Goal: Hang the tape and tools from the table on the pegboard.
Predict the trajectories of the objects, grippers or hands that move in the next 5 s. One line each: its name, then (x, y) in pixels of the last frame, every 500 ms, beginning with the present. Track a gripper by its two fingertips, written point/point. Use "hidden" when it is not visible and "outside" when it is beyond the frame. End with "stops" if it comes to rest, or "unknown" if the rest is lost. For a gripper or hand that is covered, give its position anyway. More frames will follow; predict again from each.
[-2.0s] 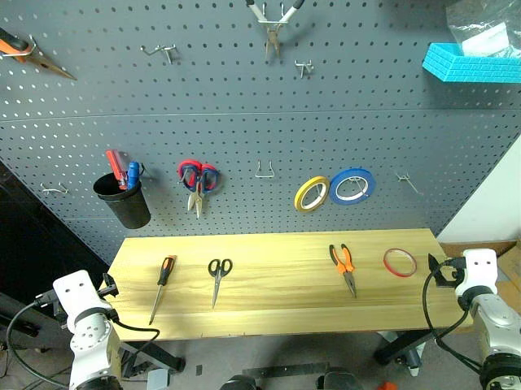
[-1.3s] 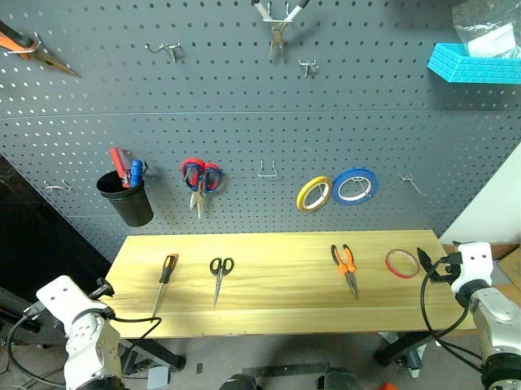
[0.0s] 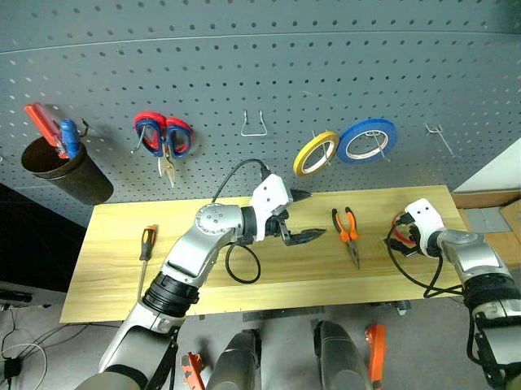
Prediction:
red tape roll: (409, 228) (409, 228) (414, 231) (450, 174) (453, 134) (418, 135) (418, 132) (418, 133) (412, 131) (404, 132) (406, 132)
orange-handled pliers: (348, 235) (348, 234) (351, 233) (341, 228) (341, 228) (339, 228) (338, 227) (338, 227) (334, 224) (331, 223) (311, 215)
black-handled scissors: (208, 251) (209, 250) (211, 249) (201, 251) (200, 251) (200, 252) (199, 251) (199, 251) (195, 252) stops
black and orange screwdriver: (145, 259) (145, 257) (147, 254) (138, 261) (136, 262) (135, 263) (134, 263) (134, 263) (129, 266) stops
left gripper: (313, 194)/(326, 230) (309, 216)/(317, 256) (309, 230)/(313, 273) (325, 218)/(326, 264) (328, 205)/(331, 249) (308, 201)/(314, 242) (273, 211)/(279, 249) (252, 214)/(258, 251) (256, 213)/(262, 249) (256, 214)/(263, 249) (233, 212)/(247, 244)
right gripper: (384, 241)/(412, 223) (392, 238)/(410, 225) (405, 238)/(413, 231) (426, 192)/(435, 188) (428, 148)/(439, 145) (398, 170)/(429, 162) (359, 207)/(394, 199) (323, 228)/(352, 223) (321, 228)/(344, 223) (322, 225)/(339, 219) (298, 217)/(319, 206)

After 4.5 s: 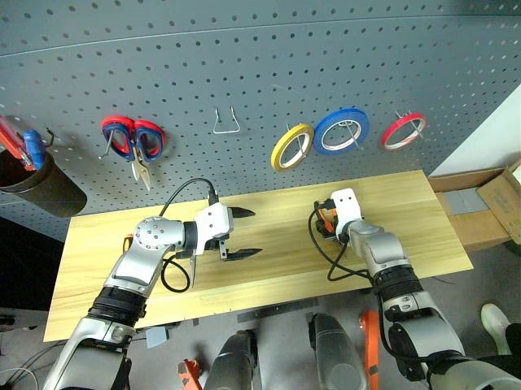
red tape roll: (404, 132) (406, 132) (407, 133) (412, 135) (415, 138) (412, 139) (410, 138) (409, 138) (409, 138) (404, 137) (411, 141)
orange-handled pliers: (331, 223) (311, 215) (291, 208) (268, 139) (242, 76) (217, 68) (229, 86) (235, 112) (241, 115) (234, 115) (241, 115)
black and orange screwdriver: (126, 270) (128, 267) (131, 265) (133, 262) (135, 262) (133, 262) (133, 262) (133, 262) (133, 262) (133, 262) (138, 258)
left gripper: (256, 214)/(263, 249) (233, 212)/(247, 244) (210, 211)/(231, 238) (195, 199)/(221, 222) (191, 185)/(221, 207) (196, 168)/(226, 192) (197, 167)/(228, 189) (195, 167)/(227, 189) (202, 205)/(230, 221) (181, 246)/(219, 253) (169, 256)/(206, 259)
right gripper: (322, 225)/(339, 219) (298, 217)/(319, 206) (274, 208)/(299, 194) (249, 144)/(277, 123) (220, 84)/(255, 60) (197, 75)/(231, 50) (207, 91)/(242, 64) (205, 110)/(250, 79) (274, 58)/(331, 35) (277, 191)/(313, 163) (271, 255)/(293, 222)

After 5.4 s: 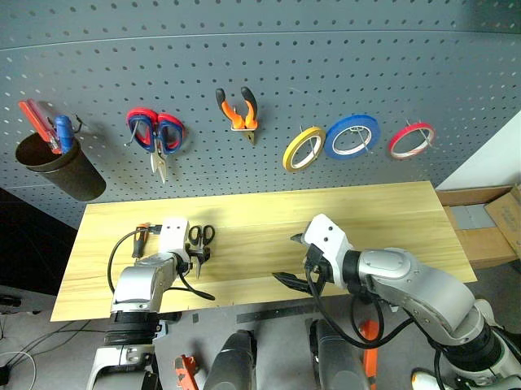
red tape roll: (411, 141) (411, 141) (413, 141) (416, 142) (420, 143) (422, 144) (421, 144) (421, 143) (420, 143) (420, 143) (416, 142)
black-handled scissors: (200, 246) (195, 245) (190, 234) (173, 202) (157, 170) (155, 156) (158, 155) (159, 151) (160, 148) (160, 147) (154, 149)
left gripper: (179, 250)/(208, 251) (190, 248)/(197, 248) (187, 241)/(193, 241) (172, 209)/(178, 210) (156, 178)/(164, 179) (154, 164)/(162, 166) (155, 168)/(168, 171) (150, 179)/(176, 184) (146, 189)/(183, 198) (133, 216)/(175, 222) (117, 236)/(159, 239)
right gripper: (272, 274)/(290, 238) (271, 271)/(290, 236) (277, 248)/(297, 213) (282, 237)/(301, 201) (286, 226)/(305, 190) (287, 221)/(305, 184) (282, 218)/(301, 179) (273, 212)/(293, 169) (265, 206)/(286, 159) (254, 222)/(275, 180) (240, 230)/(262, 195)

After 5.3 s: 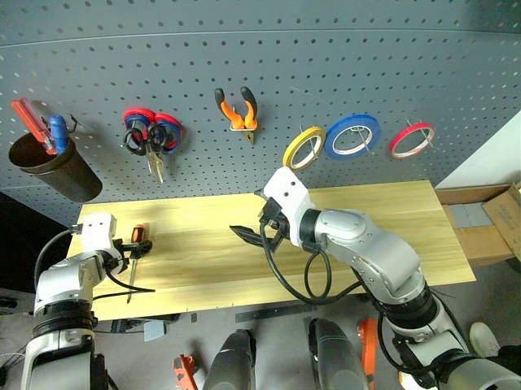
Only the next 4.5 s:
red tape roll: (412, 141) (408, 139) (410, 139) (414, 141) (413, 141) (412, 141) (411, 143) (409, 146) (403, 151) (393, 159)
orange-handled pliers: (241, 115) (236, 116) (238, 115) (241, 115) (242, 115) (243, 116) (243, 116) (245, 119) (242, 126) (242, 139)
black-handled scissors: (149, 149) (143, 152) (145, 151) (147, 150) (147, 150) (147, 149) (149, 149) (153, 150) (152, 156) (160, 167)
black and orange screwdriver: (135, 258) (134, 260) (130, 236) (120, 194) (75, 116) (11, 95) (10, 103) (40, 139) (57, 167) (74, 177)
left gripper: (109, 242)/(150, 244) (127, 245)/(143, 245) (123, 220)/(138, 219) (108, 177)/(128, 176) (59, 95)/(81, 93) (0, 59)/(10, 54) (1, 76)/(12, 71) (2, 71)/(22, 66) (106, 51)/(147, 69) (186, 185)/(223, 199)
right gripper: (230, 226)/(253, 193) (233, 227)/(256, 192) (237, 226)/(254, 182) (241, 223)/(253, 170) (248, 215)/(260, 162) (249, 212)/(260, 159) (250, 210)/(260, 156) (252, 206)/(264, 153) (267, 199)/(281, 148) (299, 213)/(323, 179)

